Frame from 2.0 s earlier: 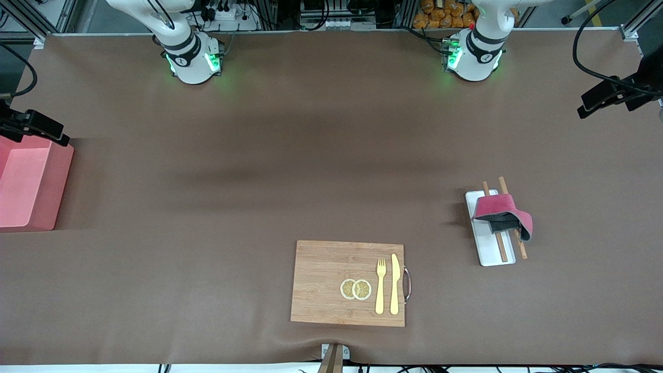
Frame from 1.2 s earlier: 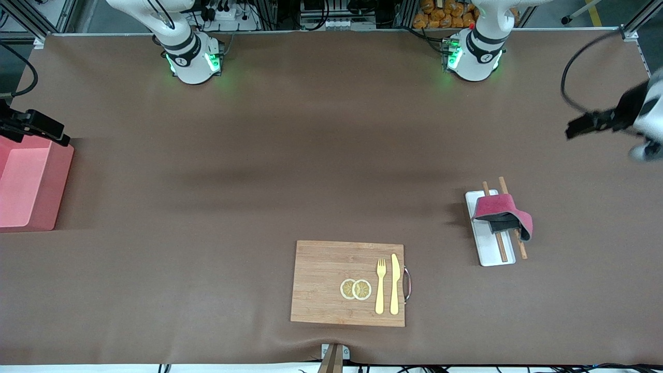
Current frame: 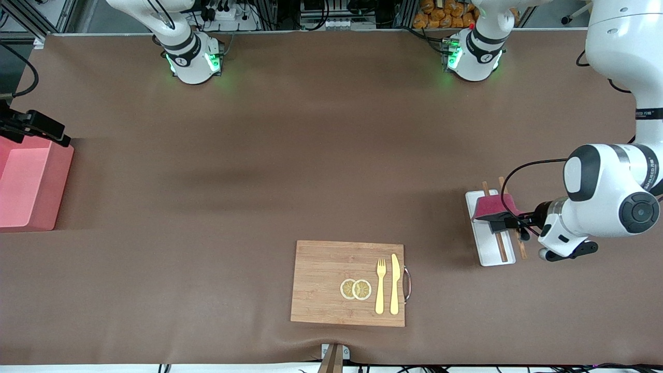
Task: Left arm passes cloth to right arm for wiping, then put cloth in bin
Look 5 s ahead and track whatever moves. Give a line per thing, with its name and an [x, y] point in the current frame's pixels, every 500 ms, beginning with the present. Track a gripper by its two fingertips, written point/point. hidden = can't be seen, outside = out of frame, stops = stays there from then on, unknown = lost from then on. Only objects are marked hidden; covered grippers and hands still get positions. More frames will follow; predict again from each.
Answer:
pink and grey cloth: [501, 214] [498, 213] [498, 214] [493, 213] [452, 204] [369, 187] [287, 176] [250, 182] [242, 182] [240, 182] [227, 186]
robot's left gripper: [508, 222]/[534, 216] [508, 221]/[523, 217] [513, 221]/[518, 220] [513, 221]/[515, 221] [474, 212]/[476, 212] [380, 191]/[382, 190] [301, 177]/[303, 175] [258, 178]/[259, 176] [254, 179]/[255, 177] [252, 182]/[255, 175] [274, 201]/[283, 173]
robot's right gripper: [24, 139]/[67, 143] [24, 139]/[67, 143] [29, 142]/[71, 145] [57, 153]/[94, 156] [98, 156]/[128, 164] [139, 150]/[163, 165] [198, 164]/[218, 186] [232, 169]/[251, 193] [234, 171]/[251, 192] [239, 182]/[241, 185] [211, 184]/[212, 184]

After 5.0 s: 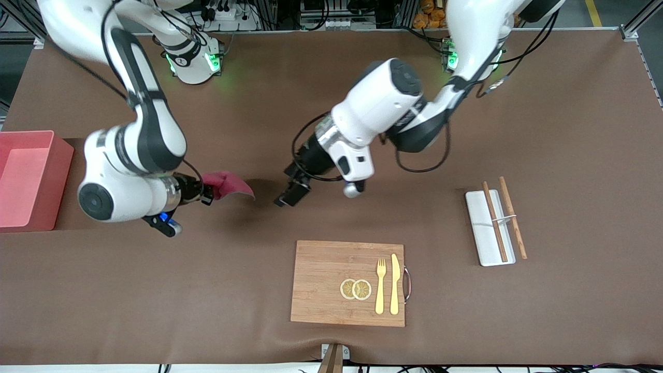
pink and grey cloth: [226, 187] [165, 197] [101, 196] [112, 196] [191, 200] [166, 189] [71, 171] [5, 175] [10, 196] stops
robot's left gripper: [277, 202]/[286, 174] [379, 203]/[393, 172] [473, 183]/[497, 160] [567, 167]/[604, 154] [602, 147]/[644, 137] [595, 142]/[637, 132] [590, 140]/[632, 131] [586, 142]/[629, 133] stops
robot's right gripper: [210, 185]/[211, 186] [146, 203]/[147, 203] [56, 194]/[57, 194] [93, 205]/[93, 205] [181, 205]/[181, 205] [178, 190]/[179, 191] [49, 170]/[50, 170] outside outside outside/[43, 163] [35, 127]/[78, 128]

